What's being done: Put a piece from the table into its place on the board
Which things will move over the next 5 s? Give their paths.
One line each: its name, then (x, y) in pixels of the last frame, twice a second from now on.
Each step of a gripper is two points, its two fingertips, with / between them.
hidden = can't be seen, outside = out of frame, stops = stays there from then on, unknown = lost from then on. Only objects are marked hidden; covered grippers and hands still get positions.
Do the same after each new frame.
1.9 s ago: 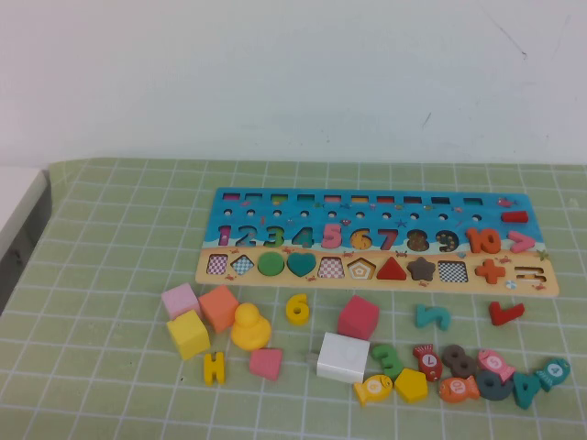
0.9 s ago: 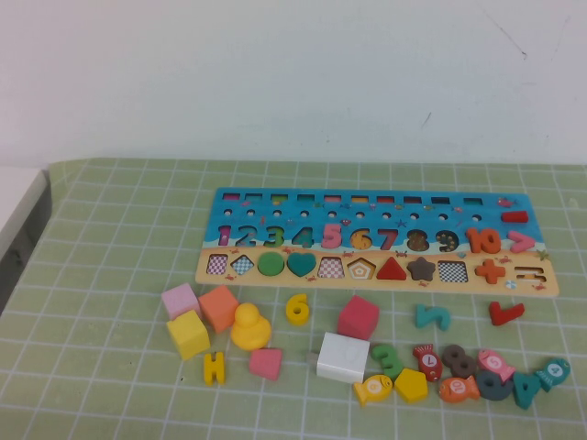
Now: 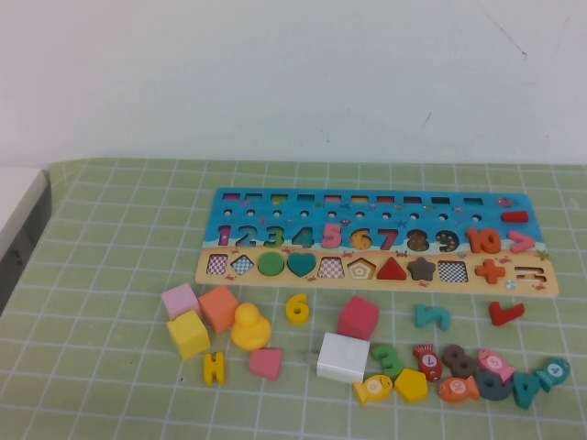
yellow number 6: (297, 309) (297, 309) (297, 309) (297, 309) (297, 309) (297, 309) (297, 309) (298, 307) (301, 295) (325, 265) (359, 230)
robot's left gripper: outside outside outside (95, 252)/(95, 252) (269, 266)/(269, 266) (288, 271)/(311, 278) (289, 291)/(315, 299) (289, 291)/(315, 300) (292, 301)/(307, 307) (319, 248)/(335, 253) (363, 208)/(378, 210)

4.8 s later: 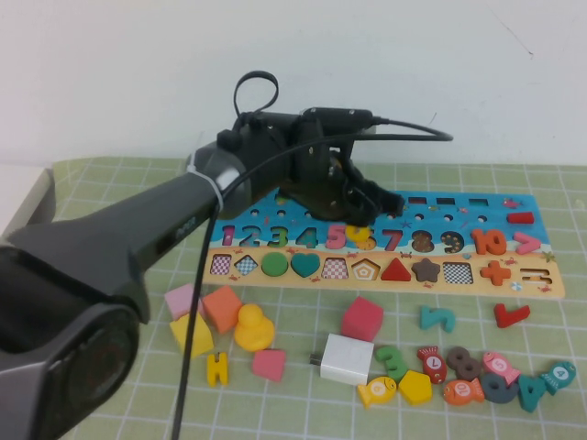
yellow number 6: (358, 229) (361, 232) (364, 234) (367, 237) stops
robot's left gripper: (354, 214)/(370, 216) (363, 222)/(378, 223) (361, 224)/(376, 225) (363, 222)/(378, 224) (371, 223)/(386, 226) (367, 226)/(382, 229) (357, 228)/(388, 235) (364, 183)/(390, 190) (384, 243)/(384, 243) (385, 214)/(386, 214) (388, 205)/(388, 205)

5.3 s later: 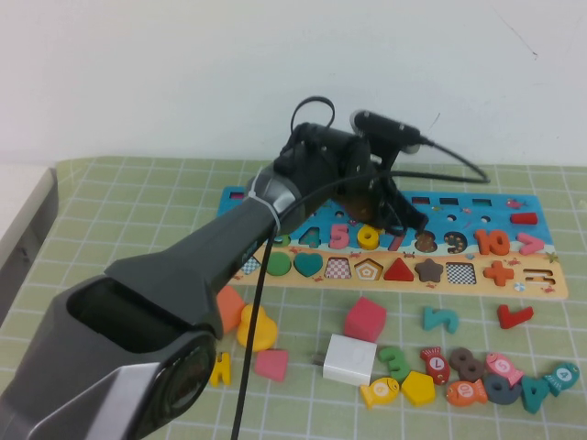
robot's left gripper: (387, 216)/(387, 216) (376, 223)/(376, 223) (383, 200)/(383, 200) (381, 211)/(381, 211) (371, 220)/(371, 220) (376, 217)/(376, 217) (378, 229)/(378, 229) (382, 217)/(382, 217) (386, 214)/(386, 214) (382, 219)/(382, 219) (375, 219)/(375, 219)

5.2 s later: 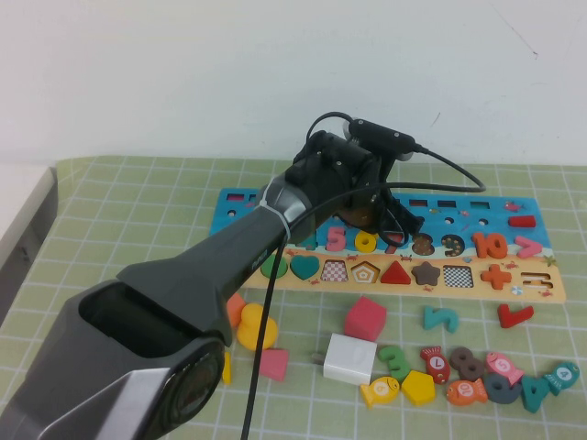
robot's left gripper: (375, 218)/(375, 218) (380, 202)/(380, 202) (387, 235)/(387, 235) (386, 233)/(386, 233) (387, 226)/(387, 226) (377, 221)/(377, 221) (366, 226)/(366, 226) (366, 242)/(366, 242) (365, 215)/(365, 215) (363, 227)/(363, 227) (298, 47)/(298, 47)

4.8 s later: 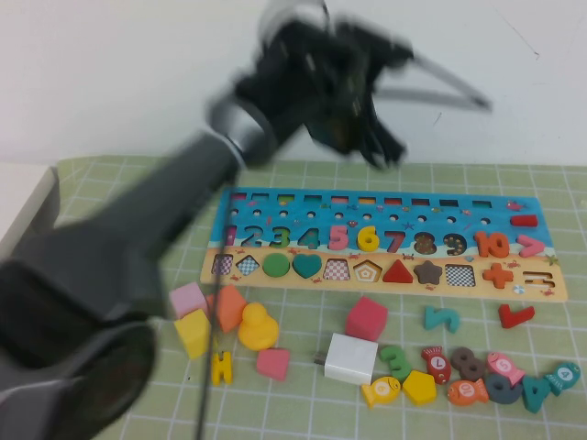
robot's left gripper: (343, 129)/(343, 129) outside outside (178, 109)/(178, 109) (140, 386)/(140, 386) (65, 322)/(65, 322) outside outside outside stops

